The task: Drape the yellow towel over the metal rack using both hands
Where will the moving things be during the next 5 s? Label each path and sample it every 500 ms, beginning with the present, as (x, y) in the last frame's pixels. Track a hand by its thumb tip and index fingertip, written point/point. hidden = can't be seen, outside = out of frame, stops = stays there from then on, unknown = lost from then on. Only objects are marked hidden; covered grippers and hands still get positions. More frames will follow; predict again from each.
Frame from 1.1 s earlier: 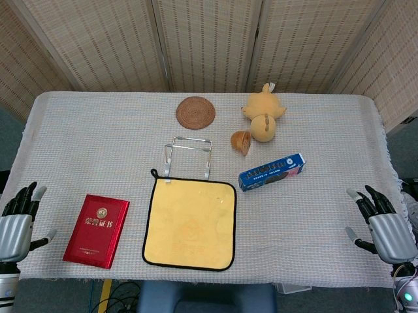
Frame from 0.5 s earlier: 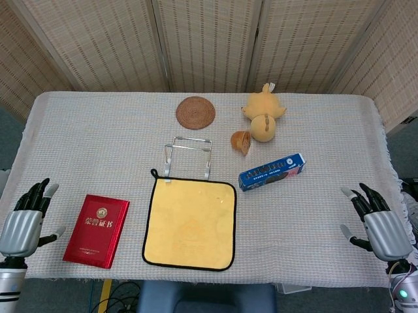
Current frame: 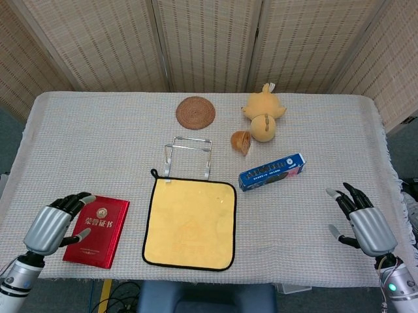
left robot hand: (89, 230)/(95, 198) (117, 246)/(127, 225) (133, 258)/(142, 242) (142, 263)/(148, 250) (145, 263)/(152, 250) (149, 260)/(157, 248) (154, 257)/(159, 247) stops
right robot hand: (330, 226)/(327, 190) (322, 228)/(316, 192) (322, 228)/(316, 192) (322, 228)/(317, 192) (325, 228)/(320, 192) (327, 228)/(323, 192) (327, 229)/(322, 193) (320, 230)/(313, 195) (273, 245)/(262, 229) (242, 267)/(233, 258) (234, 266)/(225, 257)

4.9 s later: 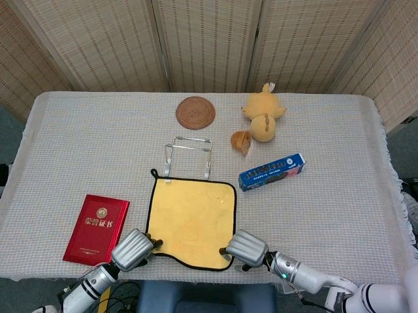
yellow towel with dark backing: (191, 223) (191, 222) (191, 222) (191, 216) (195, 196) (196, 173) (192, 156) (190, 151) (190, 148) (189, 146) (189, 161)
left robot hand: (154, 256)/(159, 247) (154, 256)/(159, 247) (154, 256)/(159, 247) (153, 243)/(161, 235) (159, 198)/(165, 186) (161, 163)/(167, 149) (159, 131)/(160, 120) (158, 122)/(158, 110) (160, 116)/(161, 105) (158, 113)/(159, 93) (150, 134)/(150, 89)
right robot hand: (235, 267)/(226, 258) (231, 264)/(219, 256) (228, 261)/(217, 256) (224, 246)/(216, 241) (227, 210)/(219, 202) (229, 171)/(225, 162) (226, 149)/(222, 139) (224, 138)/(221, 128) (226, 131)/(221, 120) (227, 127)/(218, 106) (235, 136)/(222, 97)

